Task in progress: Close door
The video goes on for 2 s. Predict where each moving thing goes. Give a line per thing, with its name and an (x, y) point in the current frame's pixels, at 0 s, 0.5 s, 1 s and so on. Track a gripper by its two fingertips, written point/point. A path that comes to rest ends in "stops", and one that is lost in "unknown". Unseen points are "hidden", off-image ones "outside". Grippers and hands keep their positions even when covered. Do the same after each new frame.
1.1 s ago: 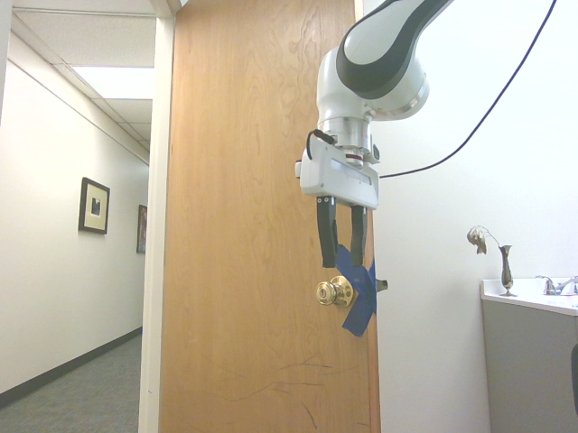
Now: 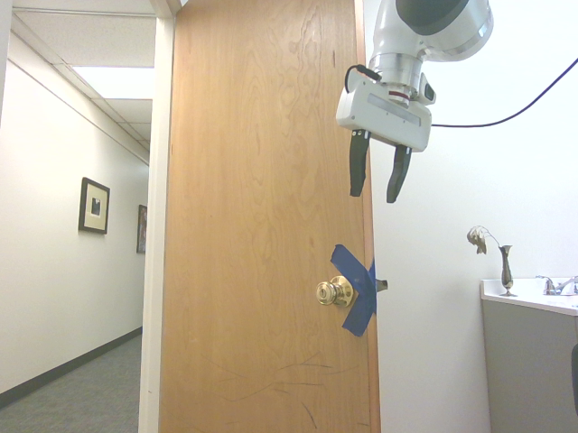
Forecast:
robot gripper: (355, 195)/(391, 201) (382, 185)/(419, 192) (392, 188)/(430, 194) (376, 199)/(412, 208) (358, 207)/(391, 219)

